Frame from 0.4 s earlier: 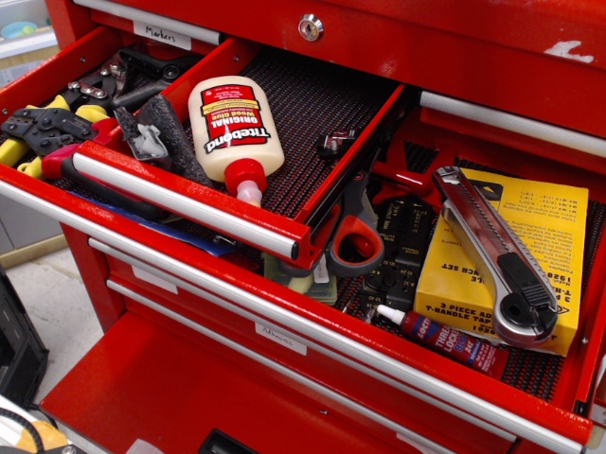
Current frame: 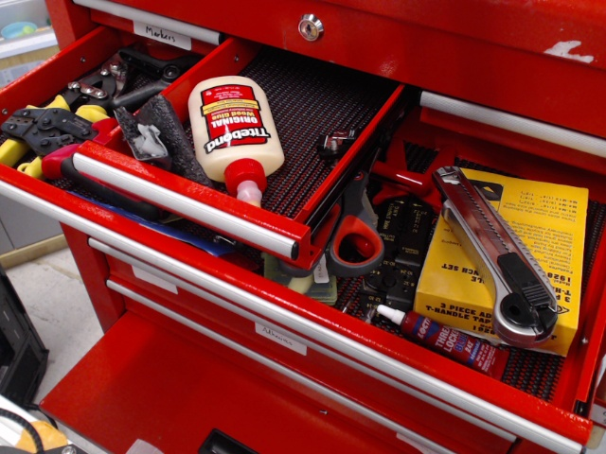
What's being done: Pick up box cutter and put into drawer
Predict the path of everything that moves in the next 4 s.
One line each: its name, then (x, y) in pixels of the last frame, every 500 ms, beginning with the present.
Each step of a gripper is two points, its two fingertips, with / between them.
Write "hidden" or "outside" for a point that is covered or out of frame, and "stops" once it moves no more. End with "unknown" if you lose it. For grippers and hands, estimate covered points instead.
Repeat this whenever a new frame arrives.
silver and black box cutter: (499, 260) (499, 260) (499, 260) (499, 260) (492, 261) (486, 263) (543, 197) (460, 97) (344, 66)
black robot gripper: outside outside outside (486, 236)/(560, 242) (472, 253)/(540, 255) (459, 271)/(518, 269) (512, 202)/(572, 204) (431, 98)/(494, 99) (312, 76)/(375, 76)

